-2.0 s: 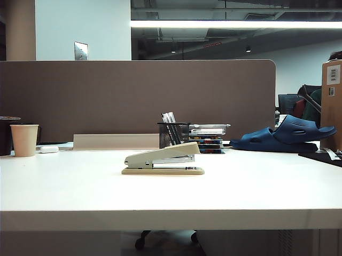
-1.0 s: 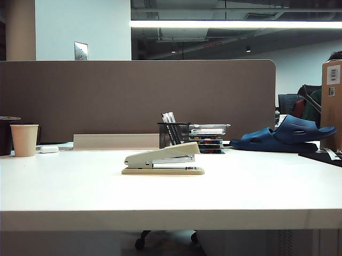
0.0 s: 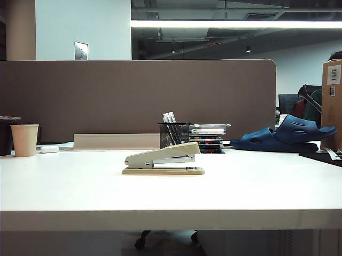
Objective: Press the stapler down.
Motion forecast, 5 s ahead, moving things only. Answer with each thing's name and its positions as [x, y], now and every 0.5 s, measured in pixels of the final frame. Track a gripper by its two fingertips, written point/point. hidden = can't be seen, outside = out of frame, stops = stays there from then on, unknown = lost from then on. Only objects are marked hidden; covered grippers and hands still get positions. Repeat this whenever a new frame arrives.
robot's right gripper: outside outside outside [234, 52]/[234, 52] [193, 95]/[193, 95] [187, 123]/[187, 123] [188, 141]/[188, 141] [189, 144]/[189, 144] [191, 151]/[191, 151] [193, 161]/[193, 161] [184, 132]/[184, 132]

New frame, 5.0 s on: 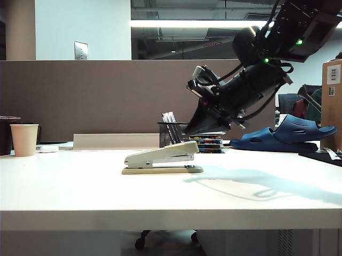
robot's right gripper: [184, 133]/[184, 133] [188, 129]/[188, 129] [189, 140]/[189, 140] [189, 144]/[189, 144] [189, 148]/[189, 148] [189, 149]/[189, 149] [188, 148]/[188, 148] [189, 107]/[189, 107] [241, 31]/[241, 31] outside outside

